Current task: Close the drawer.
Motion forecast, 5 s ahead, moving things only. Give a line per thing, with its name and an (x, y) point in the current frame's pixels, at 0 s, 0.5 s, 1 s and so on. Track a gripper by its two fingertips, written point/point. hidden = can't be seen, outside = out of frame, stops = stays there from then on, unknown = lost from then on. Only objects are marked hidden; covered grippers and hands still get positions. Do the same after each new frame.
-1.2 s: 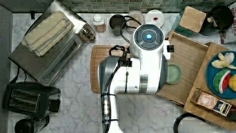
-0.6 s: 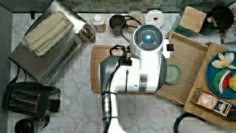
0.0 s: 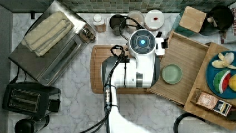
wooden drawer with black handle: (178, 68) (178, 68) (178, 68) (178, 68) (178, 68) (178, 69) (182, 70) (192, 74) (201, 78) (210, 82) (212, 83)
small green bowl: (172, 74) (172, 74) (172, 74) (172, 74) (172, 74) (173, 74) (176, 76) (185, 80) (191, 82) hidden hidden
gripper: (140, 53)/(137, 51) (138, 54)/(136, 53) (141, 54)/(138, 53) (144, 50)/(141, 49) (144, 55)/(141, 54) (147, 54)/(145, 53) (153, 56)/(150, 55) (161, 59)/(157, 58) (175, 65)/(172, 64) (186, 69)/(183, 68) (186, 69)/(182, 68)

